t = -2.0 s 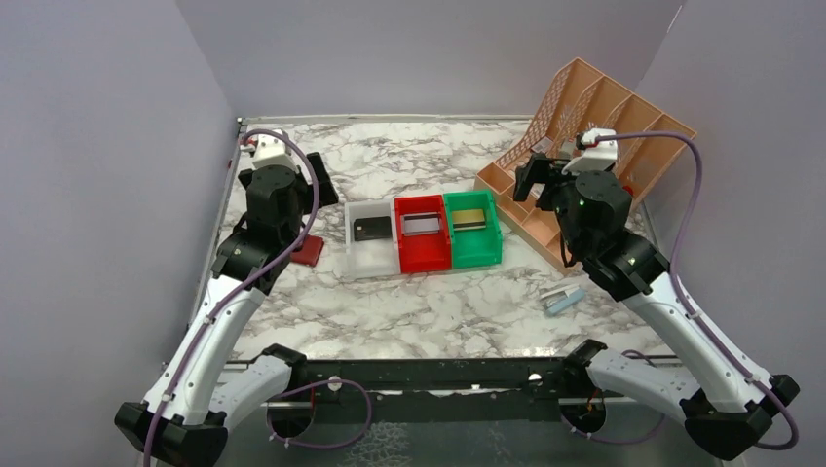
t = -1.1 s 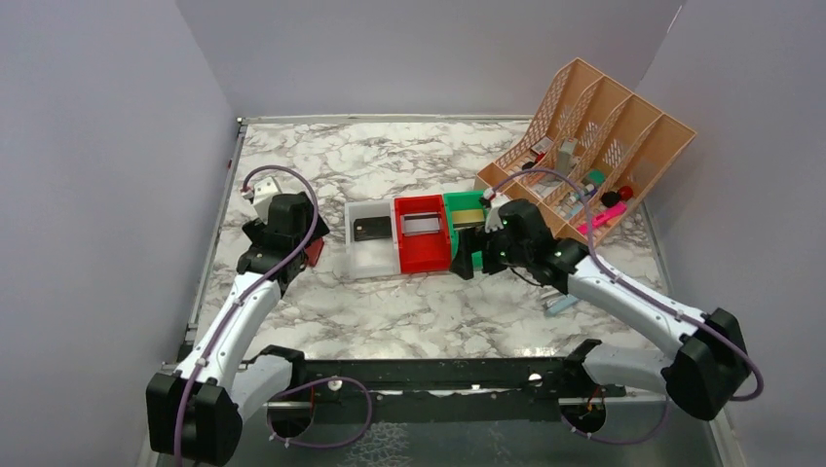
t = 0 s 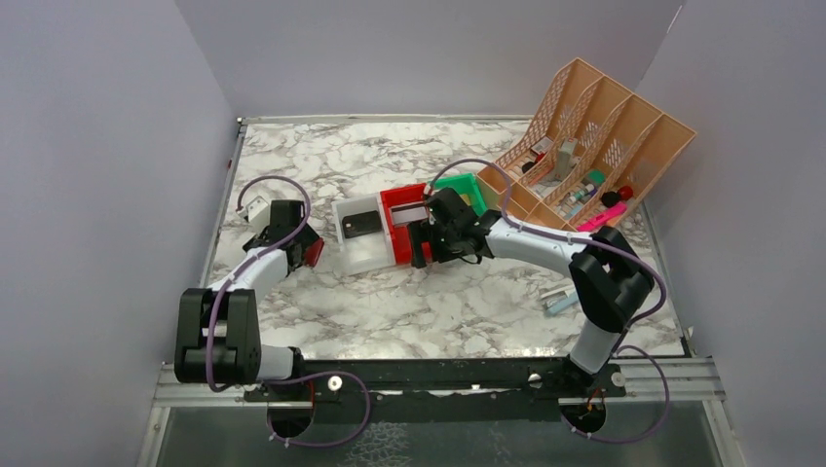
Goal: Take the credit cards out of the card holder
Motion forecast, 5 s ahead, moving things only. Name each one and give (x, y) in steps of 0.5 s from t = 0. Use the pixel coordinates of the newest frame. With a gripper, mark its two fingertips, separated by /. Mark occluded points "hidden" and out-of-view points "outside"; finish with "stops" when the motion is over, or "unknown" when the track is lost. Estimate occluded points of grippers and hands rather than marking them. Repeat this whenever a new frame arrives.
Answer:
red card holder: (302, 249) (304, 243) (309, 250) (316, 258) (316, 258) (317, 261) (323, 274) (334, 287) (339, 292) stops
robot's left gripper: (277, 262)/(303, 237) (285, 253)/(305, 232) (293, 262)/(307, 248) (298, 288)/(319, 263) (289, 259)/(314, 233) (292, 261)/(319, 239) (296, 270)/(322, 253) (316, 285)/(340, 271) (319, 292)/(339, 276) (310, 288)/(332, 267) (294, 286)/(317, 262)
robot's right gripper: (413, 263)/(443, 255) (425, 267)/(456, 260) (447, 262)/(481, 257) (465, 264)/(499, 264) (473, 265)/(508, 264) (477, 266)/(513, 265) (478, 266)/(513, 265) (478, 266)/(514, 265) (446, 277)/(472, 271) (391, 303)/(414, 293) (366, 287)/(389, 278)

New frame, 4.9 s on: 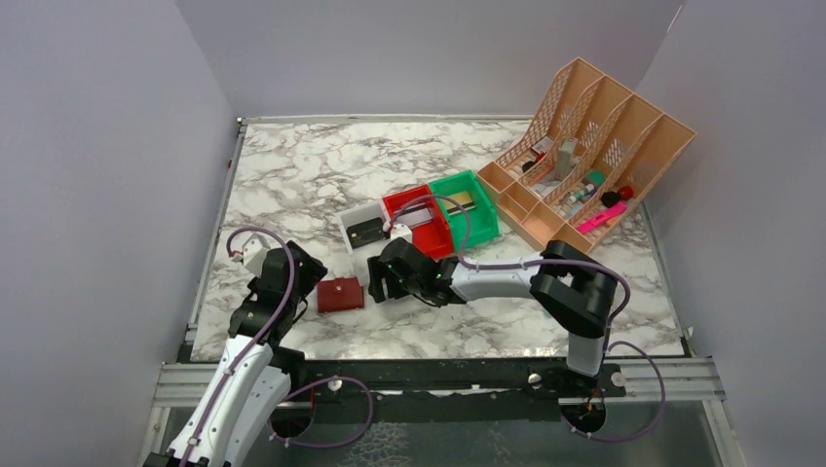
red card holder: (341, 294) (339, 294) (339, 295) (363, 303) (382, 311) (390, 314) (396, 320) (401, 328) (408, 323) (415, 318) (417, 318)
white bin: (372, 244) (364, 228) stops
robot's left gripper: (296, 285)/(318, 262) (292, 287)/(314, 262) (309, 293)/(330, 273) (348, 288)/(360, 280) (373, 299)/(389, 293) (345, 285)/(373, 275) (352, 296)/(379, 285) (361, 293)/(387, 286) (345, 287)/(374, 277) (351, 294)/(379, 285) (372, 294)/(400, 292)
robot's right gripper: (370, 290)/(393, 282) (349, 276)/(372, 267) (345, 292)/(360, 284) (375, 318)/(385, 313) (404, 320)/(422, 313) (383, 305)/(403, 294) (403, 322)/(418, 315) (404, 323)/(421, 313) (399, 322)/(417, 309) (420, 316)/(436, 313) (420, 301)/(454, 295)

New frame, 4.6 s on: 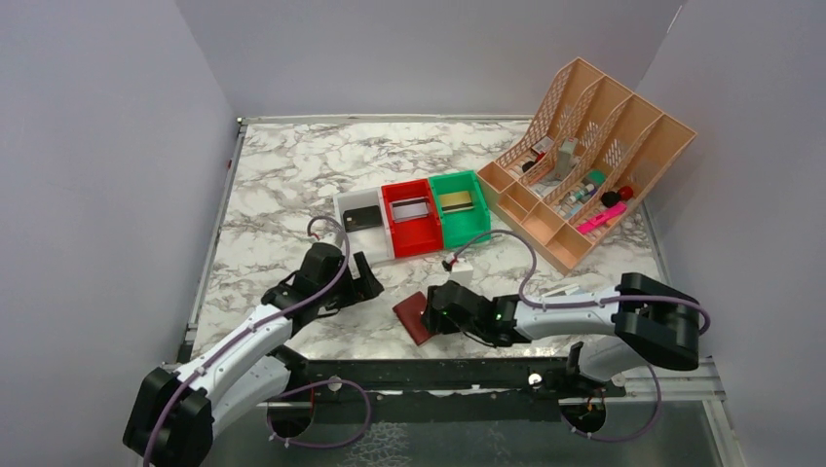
robot's left gripper: (355, 296)/(383, 287) (372, 290)/(401, 289) (365, 296)/(396, 296) (351, 310)/(387, 307) (355, 313)/(387, 309) (385, 314)/(410, 313) (397, 310)/(408, 309) (391, 314)/(401, 314) stops
robot's right gripper: (421, 320)/(438, 317) (427, 289)/(461, 284) (429, 308)/(450, 302) (416, 316)/(435, 309) (417, 314)/(429, 309) (415, 316)/(424, 314) (424, 317)/(425, 317) (421, 306)/(430, 303) (404, 323)/(415, 317) (408, 320)/(414, 318) (412, 317)/(415, 316)

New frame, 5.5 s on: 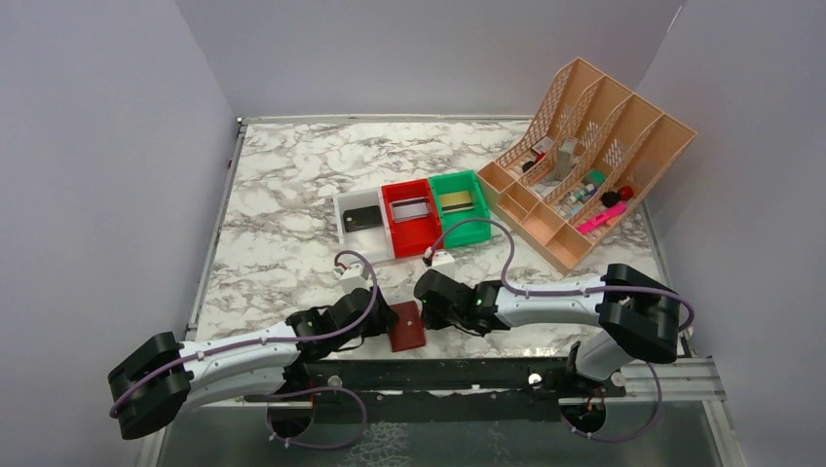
red card holder: (407, 326) (407, 326) (413, 325) (424, 311) (409, 312) (411, 313) (423, 315) stops
robot's left gripper: (388, 317)/(397, 316) (387, 317)/(398, 316) (383, 316)/(403, 314) (373, 313)/(403, 310) (364, 312)/(396, 307) (363, 305)/(397, 301) (383, 301)/(414, 305) (402, 304)/(428, 310) (401, 313)/(426, 318) stops
robot's right gripper: (423, 317)/(429, 315) (430, 318)/(437, 317) (434, 316)/(434, 315) (434, 302)/(434, 301) (422, 306)/(422, 305) (445, 309)/(446, 309) (466, 316)/(467, 316) stops

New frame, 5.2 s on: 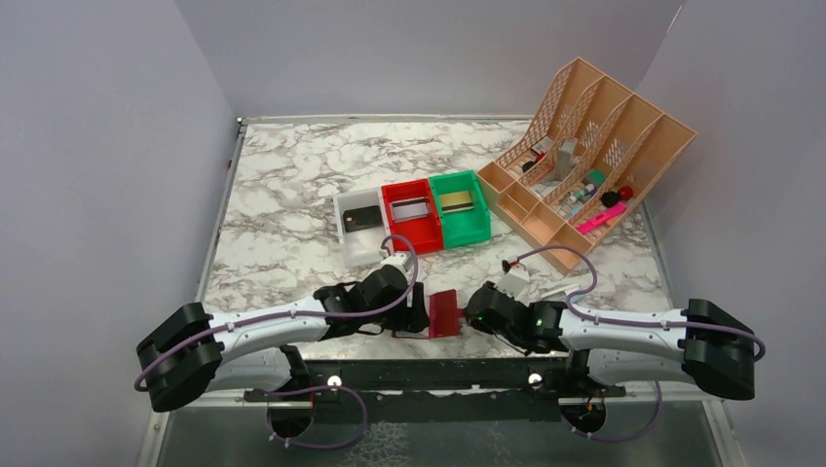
robot's left gripper: (405, 318)/(429, 322) (421, 313)/(440, 318) (442, 313)/(459, 318) (446, 327)/(463, 332) (446, 326)/(459, 329) (444, 328)/(457, 331) (420, 302)/(443, 310) (406, 310)/(426, 316) (409, 311)/(420, 315) (410, 313)/(413, 313) (413, 312)/(413, 312)
robot's right gripper: (465, 310)/(466, 311) (468, 315)/(472, 317) (467, 309)/(478, 314) (480, 308)/(491, 315) (462, 301)/(465, 302) (446, 303)/(449, 303) (443, 303)/(446, 304) (432, 305)/(436, 306) (429, 310)/(433, 310) (430, 311)/(430, 311) (437, 306)/(437, 306)

